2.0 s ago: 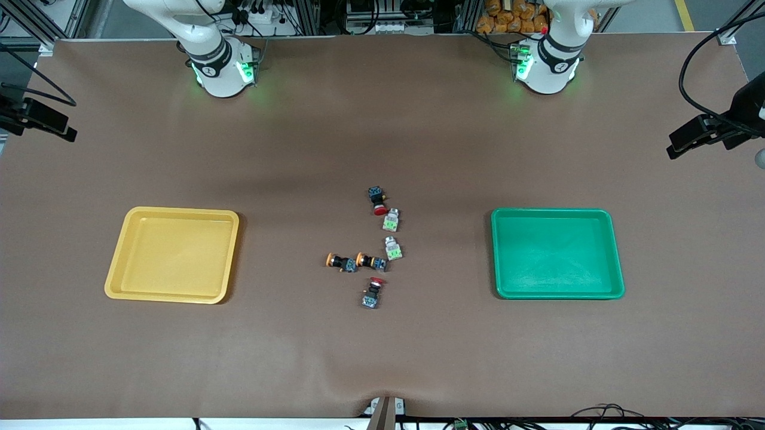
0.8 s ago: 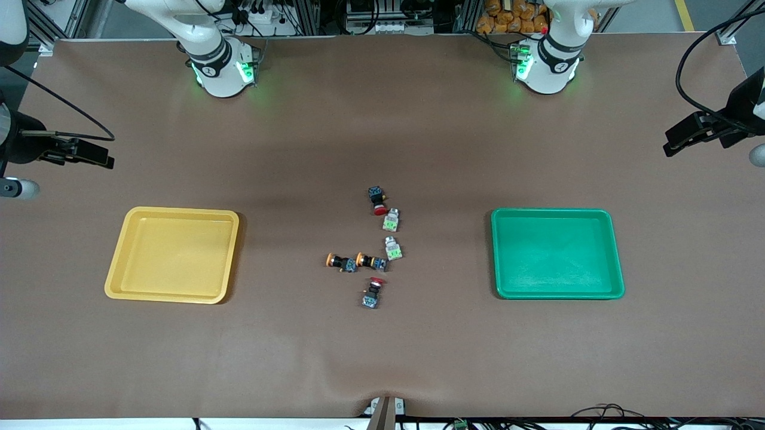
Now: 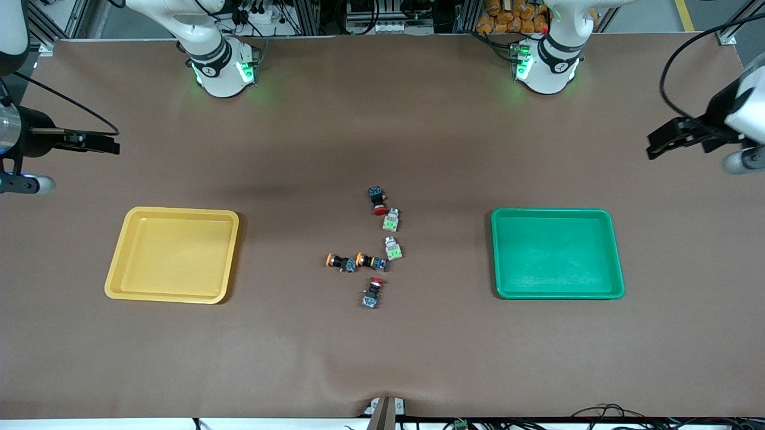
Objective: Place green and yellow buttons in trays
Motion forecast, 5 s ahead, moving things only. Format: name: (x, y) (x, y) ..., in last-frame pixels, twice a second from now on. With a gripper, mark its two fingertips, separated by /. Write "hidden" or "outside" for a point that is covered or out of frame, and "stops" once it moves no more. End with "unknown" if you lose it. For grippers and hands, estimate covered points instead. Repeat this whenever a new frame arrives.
robot's left gripper: (651, 157)/(702, 149) (573, 183)/(619, 177) (521, 195)/(564, 188) (452, 213)/(488, 201) (415, 218)/(449, 208) (385, 218)/(417, 215) (384, 223)/(414, 222) (383, 223)/(411, 223) (381, 222)/(408, 222) (381, 221)/(406, 221) (388, 224)/(399, 223)
robot's right gripper: (74, 145)/(118, 149) (90, 147)/(132, 154) (119, 149)/(160, 163) (158, 155)/(196, 175) (185, 172)/(216, 197) (230, 195)/(252, 225) (292, 206)/(307, 239) (313, 224)/(321, 256) (329, 234)/(334, 265) (331, 239)/(336, 269) (337, 241)/(342, 270)

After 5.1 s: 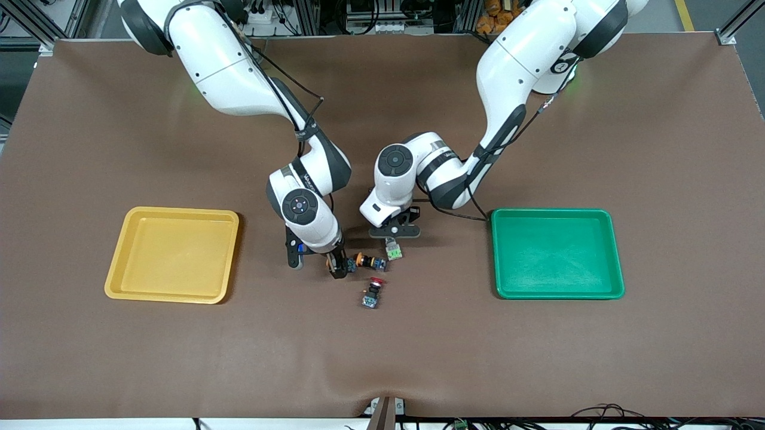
yellow-capped black button: (341, 263) (341, 263) (341, 263) hidden hidden (203, 246) (168, 240) (198, 270) (204, 281) stops
robot's left gripper: (388, 225)/(399, 225) (427, 226)/(439, 224) (490, 244)/(501, 240) (536, 252)/(548, 247) (542, 260)/(573, 249) (468, 249)/(502, 237) (397, 244)/(427, 233) (376, 242)/(405, 232) (377, 246)/(404, 236) (377, 244)/(402, 235) (384, 246)/(405, 238)
robot's right gripper: (337, 241)/(341, 271) (336, 245)/(340, 274) (336, 254)/(339, 271) (324, 248)/(327, 261) (268, 239)/(274, 253) (194, 232)/(204, 244) (149, 229)/(162, 239) (139, 218)/(171, 243) (166, 214)/(197, 240) (224, 212)/(249, 242) (235, 215)/(258, 246)

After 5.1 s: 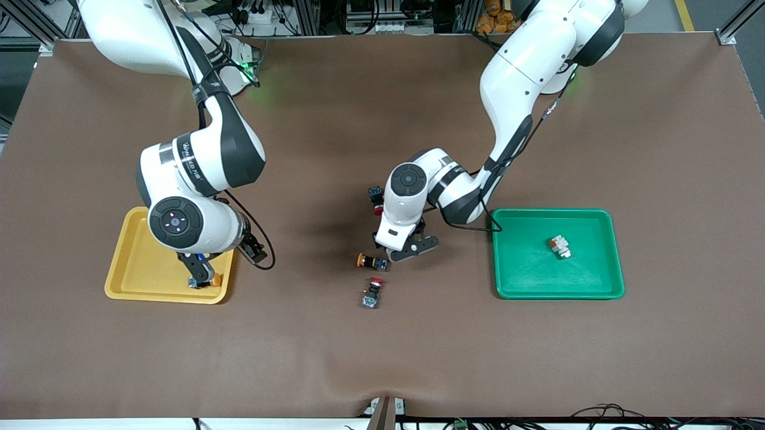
yellow-capped black button: (372, 262) (372, 262) (372, 262) (372, 262) (372, 262) (372, 262) (366, 260) (339, 254) (313, 248) (242, 238) (164, 227)
robot's left gripper: (385, 247)/(406, 239) (390, 249)/(404, 243) (403, 257)/(412, 252) (467, 259)/(477, 254) (538, 256)/(548, 251) (553, 261)/(562, 256) (564, 270)/(593, 260) (624, 245)/(669, 235) (662, 194)/(714, 185) (663, 170)/(715, 164) (671, 150)/(722, 143)
robot's right gripper: (237, 216)/(259, 247) (278, 224)/(293, 256) (330, 232)/(338, 264) (350, 244)/(354, 275) (363, 240)/(366, 270) (363, 242)/(366, 271) (363, 249)/(366, 268) (360, 255)/(361, 267) (307, 243)/(311, 258) (195, 235)/(204, 248) (142, 231)/(154, 240)

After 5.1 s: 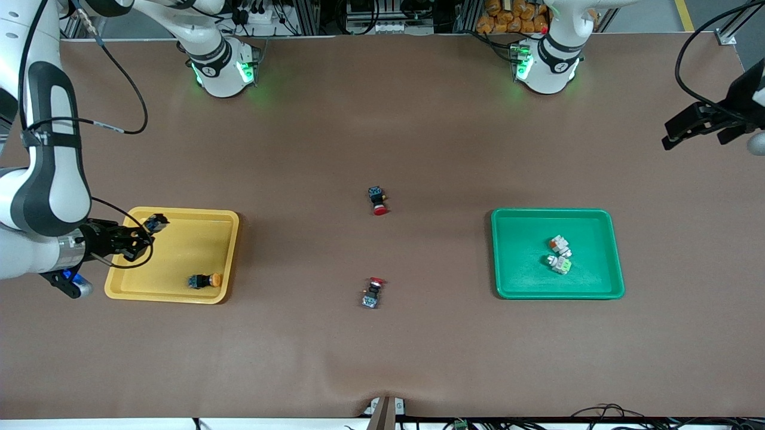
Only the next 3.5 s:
yellow-capped black button: (152, 226) (163, 223) (172, 220) stops
robot's left gripper: (667, 148)/(718, 141) (659, 145)/(710, 139) (653, 148)/(703, 143) (638, 148)/(687, 141) (640, 143)/(689, 137) (649, 131)/(699, 123) (651, 123)/(702, 114) (666, 121)/(718, 114)
robot's right gripper: (139, 232)/(151, 240) (130, 233)/(148, 241) (104, 223)/(136, 235) (59, 188)/(98, 193) (39, 141)/(85, 143) (42, 136)/(89, 138) (39, 134)/(87, 135) (42, 133)/(92, 132)

